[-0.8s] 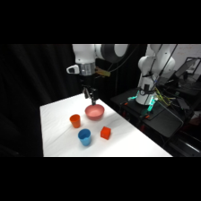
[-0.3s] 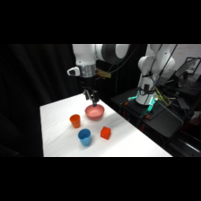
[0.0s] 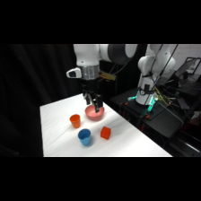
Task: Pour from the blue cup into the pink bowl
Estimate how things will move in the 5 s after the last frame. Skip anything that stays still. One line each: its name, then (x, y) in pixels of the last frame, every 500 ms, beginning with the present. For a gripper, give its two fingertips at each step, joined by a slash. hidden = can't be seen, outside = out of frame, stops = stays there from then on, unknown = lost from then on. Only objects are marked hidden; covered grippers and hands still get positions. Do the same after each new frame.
blue cup: (84, 137) (84, 137) (84, 137) (84, 137) (84, 137) (84, 138) (84, 137) (84, 127) (88, 112) (92, 102) (94, 98)
gripper: (89, 104)/(97, 112) (87, 119)/(96, 130) (88, 128)/(96, 141) (86, 134)/(91, 147) (86, 138)/(90, 152) (87, 144)/(88, 149) (87, 145)/(88, 146) (86, 130)/(86, 131) (88, 109)/(88, 110) (95, 103)/(95, 103) (97, 98)/(97, 97)

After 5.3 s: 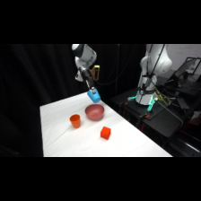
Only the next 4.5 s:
blue cup: (94, 95) (91, 93) (89, 97) (87, 102) (86, 111) (82, 121) (83, 130) (85, 138) stops
gripper: (96, 95)/(96, 94) (93, 92)/(93, 91) (90, 91)/(90, 90) (87, 97)/(87, 97) (92, 112)/(92, 112) (84, 123)/(84, 124) (84, 134)/(85, 135) (88, 143)/(88, 144) (87, 144)/(88, 145) (88, 138)/(91, 150)

